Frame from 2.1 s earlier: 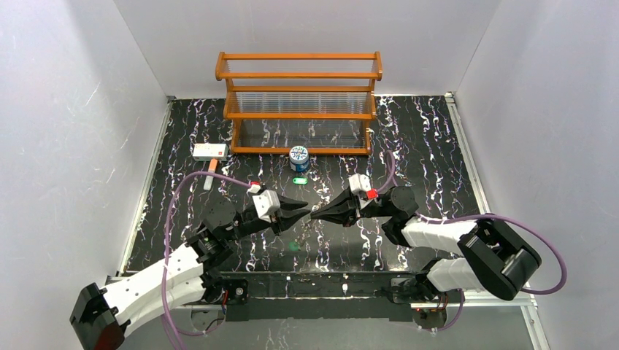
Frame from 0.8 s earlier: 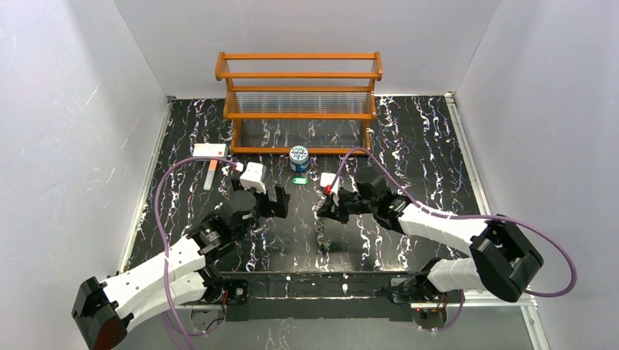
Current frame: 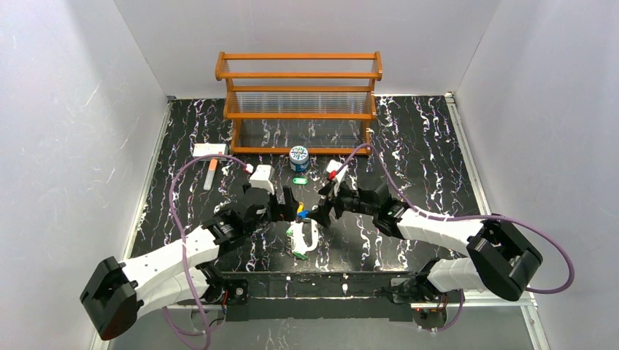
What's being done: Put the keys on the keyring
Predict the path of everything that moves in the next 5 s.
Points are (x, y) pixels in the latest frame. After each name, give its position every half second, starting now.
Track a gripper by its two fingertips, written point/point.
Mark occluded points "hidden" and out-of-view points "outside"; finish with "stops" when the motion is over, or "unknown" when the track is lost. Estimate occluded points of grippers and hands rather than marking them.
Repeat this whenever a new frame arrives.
large silver keyring plate: (304, 235) (304, 235) (304, 235) (304, 235) (304, 235) (304, 235) (310, 244) (313, 248) (313, 248) (313, 248) (311, 240)
blue key: (305, 215) (305, 215) (305, 215) hidden hidden hidden hidden (311, 227) hidden hidden hidden
yellow key: (299, 208) (299, 208) (299, 208) hidden hidden hidden hidden (306, 221) (303, 223) hidden hidden
green-tagged key: (301, 256) (301, 256) (301, 256) (301, 256) (301, 256) (300, 256) (312, 260) stops
robot's left gripper: (270, 200)/(298, 202) (273, 215)/(291, 211) (264, 214)/(278, 210) (259, 214)/(273, 209) (255, 214)/(268, 209) (254, 215)/(267, 210) (253, 212)/(266, 208) (256, 207)/(269, 203) (261, 207)/(273, 203) (267, 206)/(278, 203) (268, 207)/(279, 204)
robot's right gripper: (306, 213)/(318, 192) (313, 214)/(328, 207) (306, 209)/(316, 203) (289, 218)/(292, 215) (289, 225)/(293, 220) (290, 221)/(290, 221) (295, 229)/(295, 229) (312, 219)/(312, 219) (305, 228)/(310, 221) (300, 246)/(304, 237) (295, 238)/(300, 231)

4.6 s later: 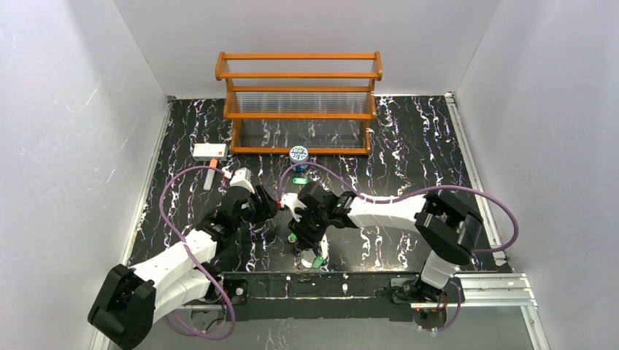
large silver keyring plate: (313, 248) (310, 237) (310, 225) (310, 224) (312, 224) (312, 224) (312, 224) (314, 223) (317, 222) (313, 219) (305, 215)
green-tagged key: (318, 262) (314, 264) (305, 257) (304, 255) (307, 258) (307, 258) (307, 258) (307, 254) (308, 246) (305, 241) (302, 232)
green-tagged key: (293, 237) (292, 232) (295, 220) (297, 218) (297, 218) (297, 219) (297, 219) (298, 219) (301, 219) hidden hidden
robot's left gripper: (267, 206)/(278, 203) (268, 208)/(279, 205) (278, 223)/(286, 220) (287, 226)/(292, 224) (297, 236)/(301, 235) (291, 234)/(297, 233) (291, 237)/(295, 236) (295, 239)/(296, 238) (299, 231)/(300, 231) (299, 223)/(300, 223) (294, 211)/(295, 212)
robot's right gripper: (300, 247)/(304, 240) (294, 231)/(300, 224) (303, 217)/(311, 211) (314, 211)/(323, 205) (313, 213)/(322, 207) (312, 212)/(321, 207) (312, 213)/(321, 207) (312, 213)/(320, 208) (309, 210)/(320, 200) (308, 213)/(316, 201) (315, 220)/(318, 202)

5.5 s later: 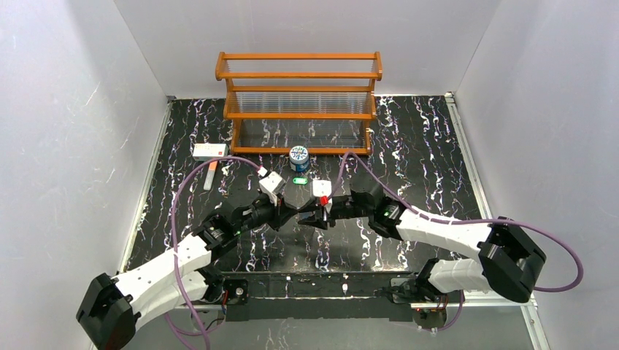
large silver keyring plate: (302, 216) (299, 216) hidden (300, 214) (298, 214) (289, 214) (275, 207) (284, 212) (285, 218) stops
blue key: hidden hidden hidden (321, 204) hidden (293, 210) hidden hidden hidden hidden hidden
green-tagged key: hidden hidden hidden hidden (288, 225) (279, 222) (274, 216) hidden (286, 222) stops
robot's left gripper: (297, 209)/(298, 210) (297, 208)/(298, 208) (296, 204)/(298, 205) (298, 205)/(299, 205) (293, 205)/(294, 205) (285, 204)/(286, 204) (264, 194)/(266, 194) (293, 201)/(294, 201) (301, 207)/(302, 207) stops
robot's right gripper: (297, 221)/(297, 211) (292, 226)/(292, 213) (293, 209)/(293, 209) (300, 211)/(300, 211) (308, 203)/(308, 203) (302, 219)/(307, 202) (299, 220)/(308, 196) (309, 220)/(315, 203) (308, 220)/(311, 208) (305, 223)/(308, 209) (303, 217)/(305, 208)

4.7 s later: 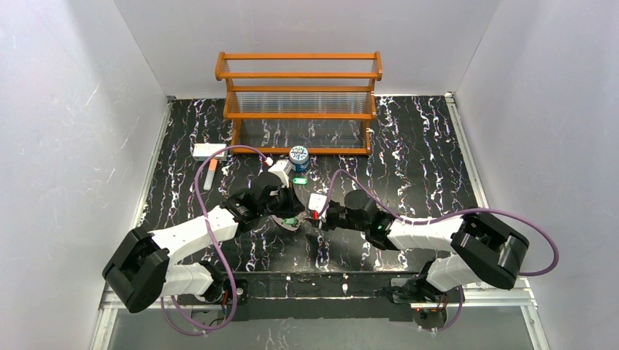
robot's left gripper: (303, 207)/(305, 207) (303, 207)/(305, 207) (302, 207)/(303, 207) (305, 209)/(306, 209) (308, 208)/(309, 208) (310, 206)/(311, 206) (291, 207)/(292, 206) (292, 206)/(294, 206) (293, 208)/(294, 208) (293, 206)/(294, 206) (290, 219)/(291, 220)
robot's right gripper: (304, 218)/(306, 207) (302, 216)/(303, 209) (302, 212)/(302, 212) (308, 215)/(308, 215) (311, 215)/(311, 215) (314, 213)/(314, 213) (314, 218)/(315, 213) (298, 210)/(303, 199) (291, 217)/(296, 210) (293, 216)/(299, 210) (304, 215)/(311, 202)

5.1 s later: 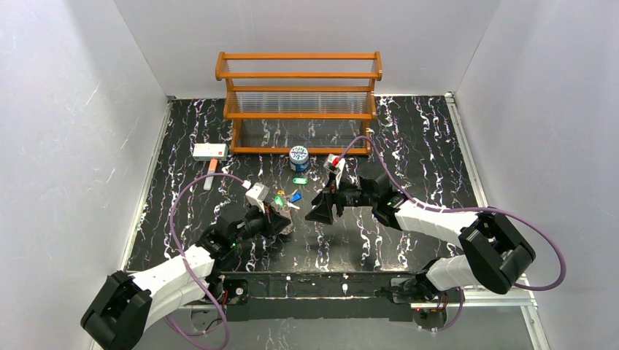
robot's left gripper: (290, 220)/(291, 220) (290, 219)/(291, 219) (290, 220)/(291, 221) (291, 222)/(292, 222) (285, 213)/(298, 219) (271, 216)/(288, 215) (268, 212)/(283, 213) (275, 213)/(285, 215) (285, 219)/(291, 221) stops
robot's right gripper: (305, 216)/(311, 202) (305, 220)/(310, 206) (305, 221)/(310, 208) (305, 222)/(310, 209) (304, 222)/(311, 210) (299, 222)/(305, 216) (291, 241)/(293, 237) (297, 224)/(301, 220) (298, 227)/(301, 225) (288, 220)/(292, 219) (286, 214)/(291, 213)

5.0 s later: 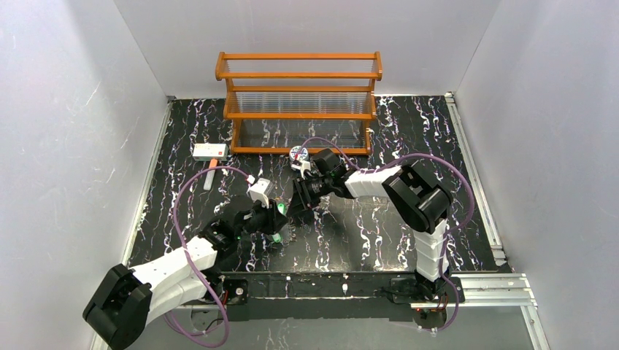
robot's right gripper: (287, 214)/(291, 213) (295, 221)/(300, 220) (298, 225)/(299, 225) (291, 228)/(291, 228) (292, 228)/(292, 228) (293, 228)/(295, 228) (296, 225)/(301, 225) (292, 227)/(294, 228) (288, 220)/(290, 221) (290, 220)/(294, 221) (293, 223)/(293, 223)

